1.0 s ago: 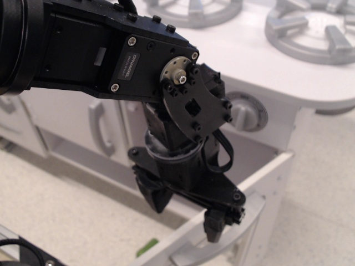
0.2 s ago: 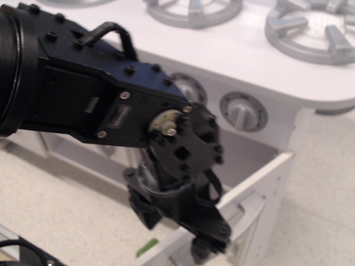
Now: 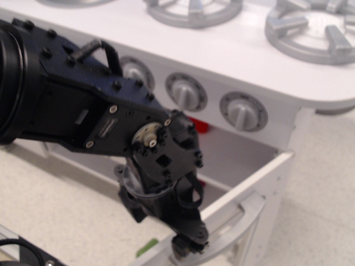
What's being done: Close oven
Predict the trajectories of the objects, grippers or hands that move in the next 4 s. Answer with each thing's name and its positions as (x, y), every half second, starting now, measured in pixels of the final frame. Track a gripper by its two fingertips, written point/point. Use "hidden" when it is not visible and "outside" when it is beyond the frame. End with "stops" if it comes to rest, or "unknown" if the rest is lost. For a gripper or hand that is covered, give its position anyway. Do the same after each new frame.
white oven door with window and gray handle: (225, 243) (225, 243) (202, 233) (191, 224) (190, 222) (187, 216) (188, 196) (197, 179) (197, 178)
black robot gripper: (139, 222)/(179, 259) (133, 225)/(168, 263) (123, 194)/(157, 227) (121, 176)/(160, 204) (129, 214)/(172, 239) (134, 221)/(177, 237) (144, 186)/(186, 194) (148, 165)/(191, 173) (134, 172)/(179, 183)

